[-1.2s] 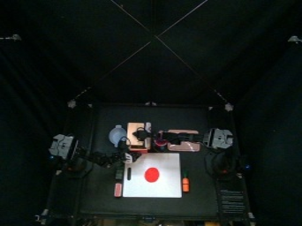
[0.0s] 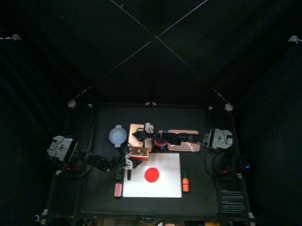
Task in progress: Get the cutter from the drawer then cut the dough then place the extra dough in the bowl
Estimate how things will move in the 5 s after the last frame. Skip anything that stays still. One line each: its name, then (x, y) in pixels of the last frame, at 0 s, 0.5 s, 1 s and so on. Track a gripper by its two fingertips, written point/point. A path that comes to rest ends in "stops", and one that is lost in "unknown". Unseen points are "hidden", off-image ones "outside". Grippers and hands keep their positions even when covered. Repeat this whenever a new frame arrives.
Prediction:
left gripper: (142, 160)/(142, 162) (139, 167)/(139, 168) (135, 166)/(135, 167) (130, 150)/(131, 154) (128, 144)/(129, 150) (127, 140)/(128, 148) stops
right gripper: (149, 139)/(149, 143) (149, 139)/(149, 143) (149, 139)/(149, 143) (151, 143)/(151, 146) (149, 146)/(149, 150) (147, 149)/(147, 153) (145, 150)/(145, 155) (144, 150)/(144, 155) stops

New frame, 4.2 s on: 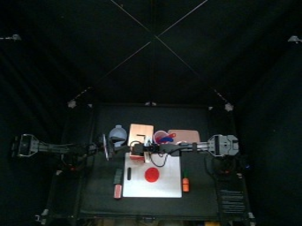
red-fronted wooden drawer: (139, 152) (139, 152) (140, 152) (141, 154) (143, 158) (145, 161) stops
round metal cutter: hidden hidden hidden hidden hidden (150, 159) (158, 162) (175, 172) (172, 168) (169, 164) (168, 162)
left gripper: (126, 139)/(127, 147) (125, 139)/(127, 147) (125, 139)/(127, 147) (125, 139)/(127, 146) (124, 137)/(126, 144) (124, 136)/(126, 143) (124, 136)/(126, 143) (126, 136)/(128, 143) (130, 136)/(131, 143) (134, 136)/(135, 143) (136, 136)/(137, 143)
right gripper: (142, 150)/(142, 155) (142, 150)/(142, 154) (142, 151)/(142, 154) (143, 152)/(143, 154) (147, 154)/(147, 157) (150, 156)/(150, 159) (158, 159)/(158, 161) (175, 169)/(175, 172) (173, 166)/(173, 169) (171, 164)/(170, 165) (170, 162)/(169, 164)

